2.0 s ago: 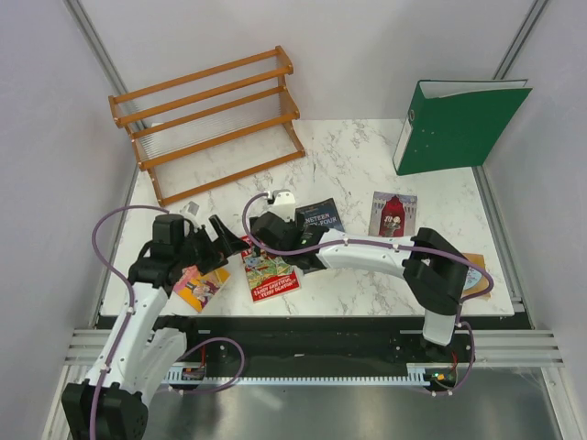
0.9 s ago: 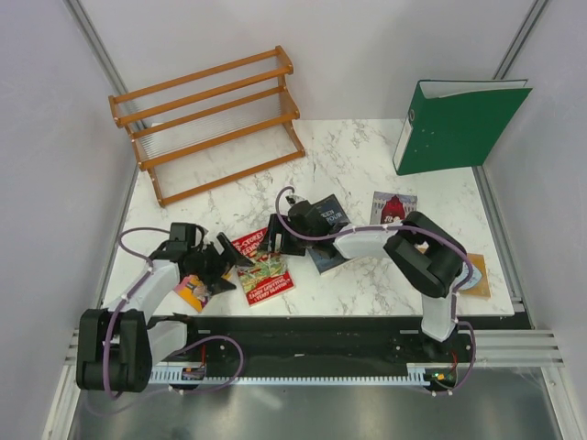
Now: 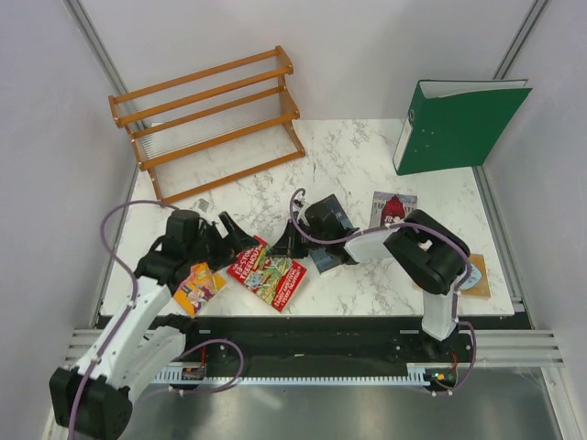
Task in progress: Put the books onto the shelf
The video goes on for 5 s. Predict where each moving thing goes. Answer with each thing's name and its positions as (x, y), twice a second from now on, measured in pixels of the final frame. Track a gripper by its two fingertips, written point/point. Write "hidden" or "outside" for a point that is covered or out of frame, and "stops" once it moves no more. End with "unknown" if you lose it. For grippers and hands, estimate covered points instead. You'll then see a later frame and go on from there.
red Treehouse book: (266, 274) (275, 243) (274, 233) (271, 212) (271, 204) (266, 183) (259, 146) (272, 142) (278, 135) (269, 121) (260, 108)
robot's left gripper: (238, 258)/(257, 242) (237, 261)/(253, 246) (250, 262)/(261, 248) (267, 252)/(279, 240) (273, 236)/(274, 235) (268, 219)/(271, 217) (256, 183)/(259, 181) (275, 171)/(276, 169) (278, 152)/(279, 150) (273, 145)/(273, 142) (256, 126)/(256, 123)
robot's right gripper: (271, 253)/(271, 253) (280, 223)/(280, 223) (289, 220)/(289, 220) (280, 192)/(280, 192) (284, 189)/(284, 190) (296, 195)/(306, 200) (314, 206)/(330, 213) (311, 216)/(326, 222) (312, 220)/(327, 226) (311, 226)/(325, 232) (309, 225)/(323, 231)

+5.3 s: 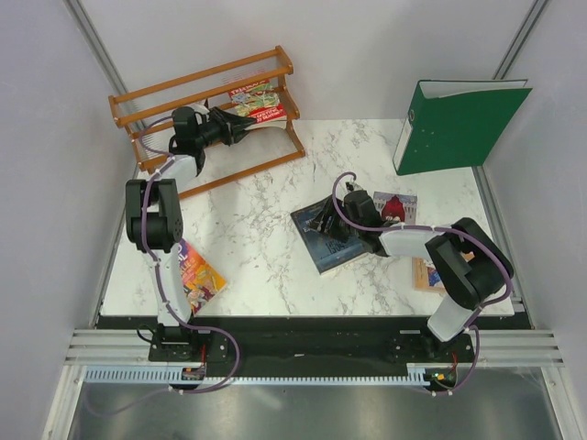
red Treehouse book: (256, 101) (250, 102) (245, 104) (244, 108) (243, 112) stops
blue Nineteen Eighty-Four book: (328, 234) (328, 234) (328, 234) (328, 234) (328, 234) (328, 234) (328, 234) (325, 232) (314, 229) (300, 229) (299, 229)
robot's left gripper: (256, 124)/(256, 120) (253, 126)/(253, 123) (247, 126)/(247, 120) (243, 135)/(243, 125) (234, 148)/(237, 130) (227, 171)/(235, 154) (282, 258)/(298, 247) (310, 256)/(326, 245) (303, 254)/(318, 242) (278, 244)/(291, 230) (273, 241)/(287, 228)
robot's right gripper: (309, 225)/(323, 231) (308, 225)/(322, 231) (307, 224)/(320, 230) (307, 224)/(321, 230) (307, 224)/(321, 230) (312, 225)/(327, 230) (340, 214)/(358, 218) (338, 229)/(356, 232) (328, 219)/(335, 221) (309, 231)/(315, 234) (307, 240)/(309, 241)

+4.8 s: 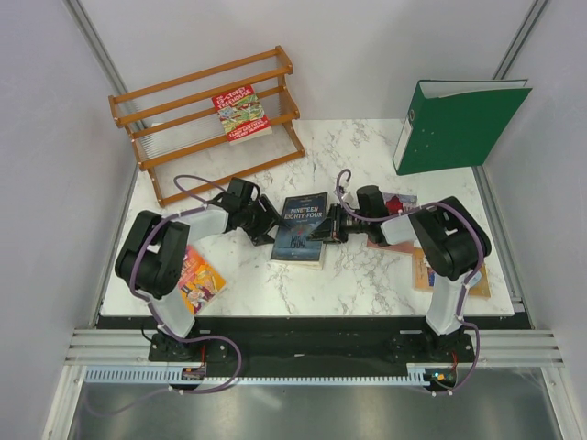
blue Nineteen Eighty-Four book: (300, 230) (297, 227) (297, 214) (303, 200) (304, 207) (305, 215) (306, 218) (309, 211) (311, 211) (300, 206) (276, 184)
robot's left gripper: (276, 240)/(289, 226) (273, 237)/(285, 228) (295, 217)/(297, 216) (301, 201)/(303, 200) (304, 203)/(305, 202) (302, 220)/(303, 218) (299, 227)/(303, 224) (289, 235)/(294, 232) (286, 242)/(287, 242) (280, 238)/(282, 237) (269, 211)/(270, 209)
robot's right gripper: (309, 240)/(310, 241) (305, 236)/(307, 237) (307, 229)/(308, 230) (311, 212)/(316, 218) (312, 214)/(314, 224) (313, 217)/(314, 228) (313, 220)/(313, 223) (319, 207)/(320, 208) (318, 210)/(318, 211) (325, 199)/(331, 203) (329, 201)/(339, 205)

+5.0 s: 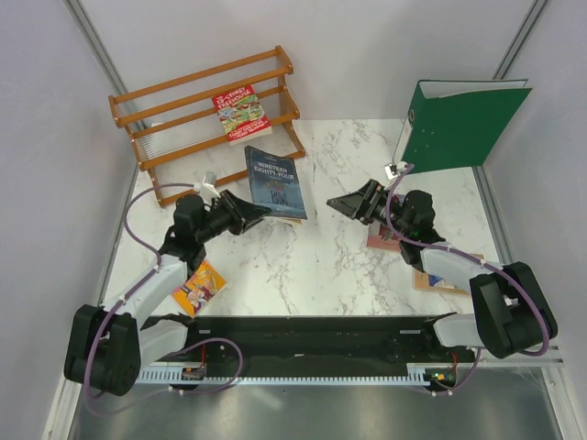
blue Nineteen Eighty-Four book: (275, 183) (273, 167) (272, 150) (267, 138) (263, 126) (255, 116) (247, 107) (240, 99) (241, 105) stops
robot's left gripper: (269, 211)/(270, 209) (264, 182)/(265, 180) (261, 170)/(260, 167) (259, 162)/(258, 159) (254, 151)/(252, 148) (238, 140)/(236, 137) (234, 131)/(232, 128) (232, 121)/(230, 118) stops

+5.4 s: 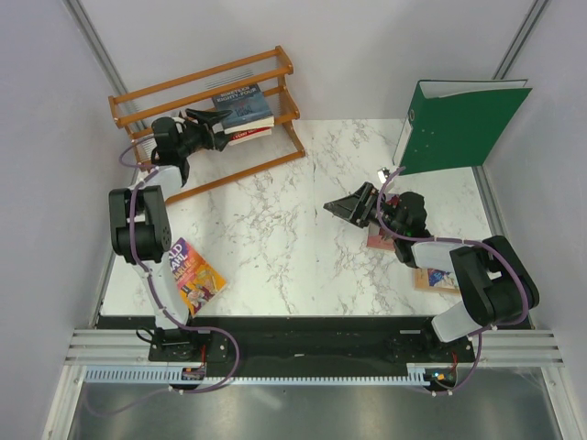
robot's left gripper: (235, 129)/(230, 112) (227, 134)/(224, 115) (222, 141)/(221, 121) (213, 144)/(214, 124) (217, 150)/(220, 132) (228, 144)/(232, 126) (219, 168)/(224, 149) (268, 221)/(280, 210) (331, 242)/(345, 235) (360, 231)/(373, 224) (359, 235)/(372, 229)
robot's right gripper: (326, 205)/(334, 211) (326, 205)/(334, 211) (326, 205)/(334, 210) (326, 205)/(334, 210) (327, 205)/(335, 210) (328, 204)/(336, 210) (330, 205)/(340, 211) (384, 201)/(403, 216) (395, 219)/(409, 238) (389, 220)/(398, 234) (390, 238)/(390, 238)

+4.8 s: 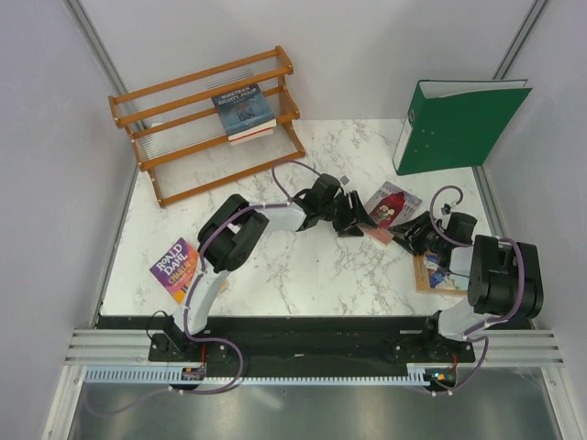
pink illustrated book: (386, 213) (385, 212) (384, 212) (383, 213) (376, 216) (368, 217) (363, 208) (364, 205) (358, 194) (335, 170) (286, 145)
robot's left gripper: (363, 234)/(376, 227) (344, 235)/(358, 229) (355, 192)/(369, 188) (356, 209)/(370, 204) (349, 235)/(362, 231) (329, 245)/(342, 240) (334, 236)/(342, 229) (346, 234)/(350, 230) (351, 236)/(351, 236) (328, 205)/(328, 205) (283, 181)/(283, 181)
robot's right gripper: (389, 228)/(393, 237) (390, 238)/(390, 239) (390, 227)/(397, 239) (393, 222)/(401, 235) (387, 227)/(387, 229) (383, 223)/(383, 223) (379, 216)/(379, 216) (379, 213)/(379, 213) (379, 209)/(380, 215) (377, 210)/(380, 221) (377, 210)/(380, 221)

